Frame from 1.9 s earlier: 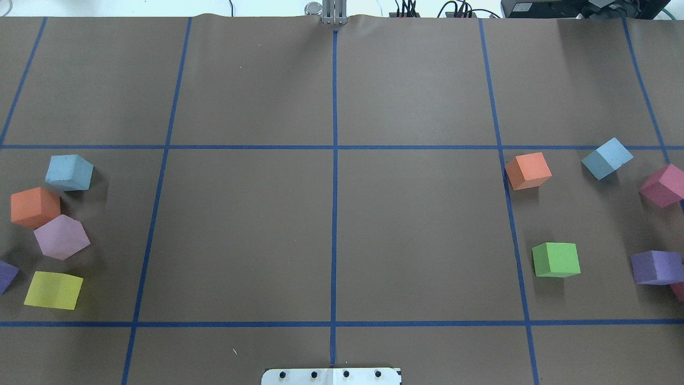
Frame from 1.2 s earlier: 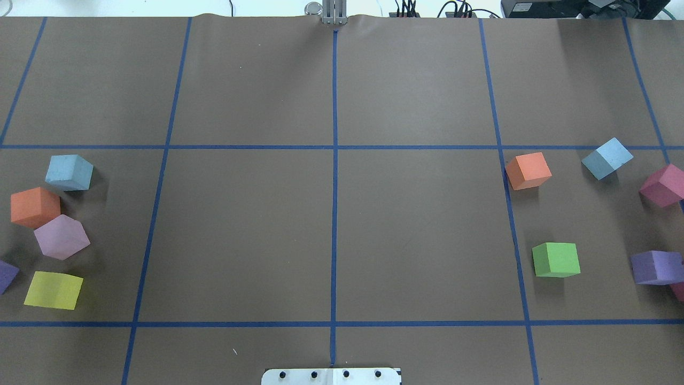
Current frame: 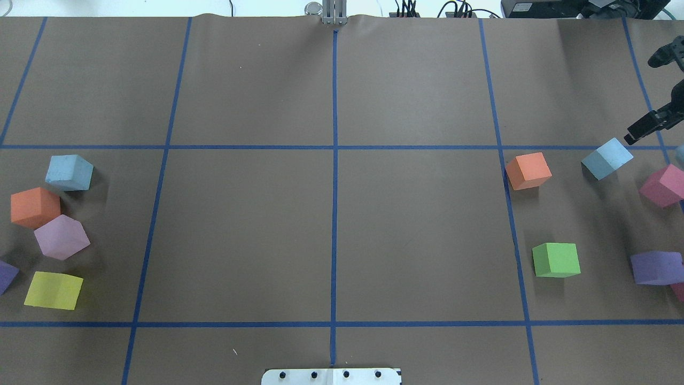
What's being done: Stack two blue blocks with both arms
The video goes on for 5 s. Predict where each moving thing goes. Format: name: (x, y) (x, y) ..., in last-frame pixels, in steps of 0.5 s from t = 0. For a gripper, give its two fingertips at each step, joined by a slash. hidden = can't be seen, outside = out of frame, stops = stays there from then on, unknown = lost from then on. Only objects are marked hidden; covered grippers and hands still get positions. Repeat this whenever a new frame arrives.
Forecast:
light blue block: (607, 158) (607, 158) (607, 158) (608, 158) (612, 158) (613, 158) (612, 157) (598, 146) (539, 120) (460, 156) (399, 184)
robot's left gripper: outside outside outside outside outside outside outside outside outside outside outside/(8, 103)
robot's right gripper: (630, 142)/(663, 127) (612, 152)/(641, 133) (611, 155)/(637, 135) (604, 159)/(629, 139) (605, 164)/(629, 144) (603, 167)/(625, 149) (602, 167)/(617, 154) (586, 147)/(601, 136) (524, 115)/(544, 107) (444, 155)/(468, 148) (380, 191)/(406, 186)

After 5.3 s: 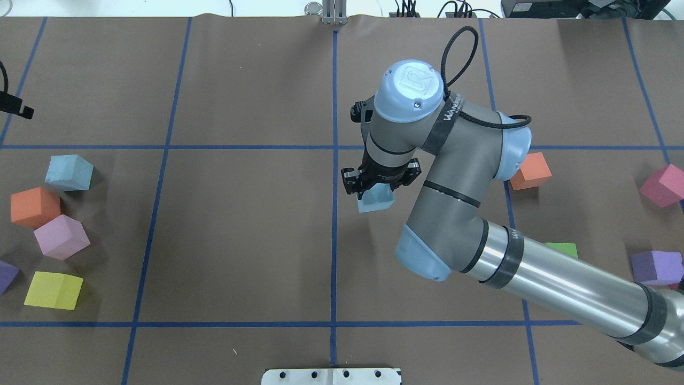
light blue block: (375, 196) (360, 200) (350, 200) (335, 199) stops
light blue block: (69, 172) (69, 172) (69, 172) (69, 172) (69, 172) (69, 172) (70, 173) (78, 167) (95, 151) (112, 136) (189, 131)
robot's left gripper: (5, 113)/(41, 120) (40, 132)/(75, 140) (43, 140)/(78, 147) (42, 142)/(77, 148) (41, 145)/(77, 151) (48, 153)/(83, 158) (51, 167)/(86, 170) (49, 173)/(80, 176) (63, 170)/(83, 172) (102, 137)/(122, 139) (208, 135)/(230, 138)
robot's right gripper: (356, 201)/(382, 197) (347, 206)/(372, 203) (328, 202)/(353, 201) (323, 205)/(348, 204) (324, 193)/(365, 192) (397, 150)/(440, 149) (440, 126)/(483, 123) (471, 108)/(513, 103) (481, 101)/(524, 96) (541, 79)/(583, 72) (634, 59)/(677, 49)

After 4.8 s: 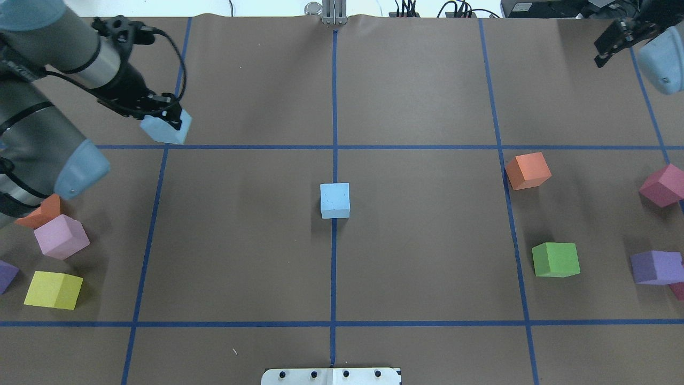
light blue block: (166, 125) (226, 140) (312, 157) (319, 167) (327, 178) (333, 187) stops
robot's left gripper: (156, 123)/(178, 125) (255, 149)/(278, 152) (311, 157)/(334, 159) (323, 179)/(346, 181) (322, 182)/(345, 184) (316, 182)/(346, 185) (307, 162)/(349, 166) (230, 75)/(271, 80) (85, 15)/(124, 21) outside outside
robot's right gripper: (598, 65)/(640, 56) (665, 57)/outside (683, 59)/outside stops

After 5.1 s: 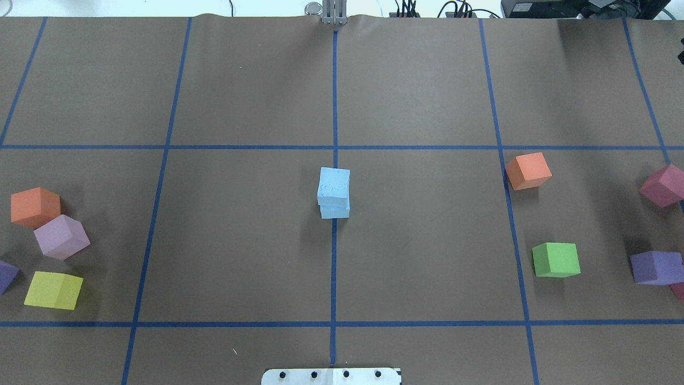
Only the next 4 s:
robot's right gripper: (680, 61)/outside outside outside outside stops

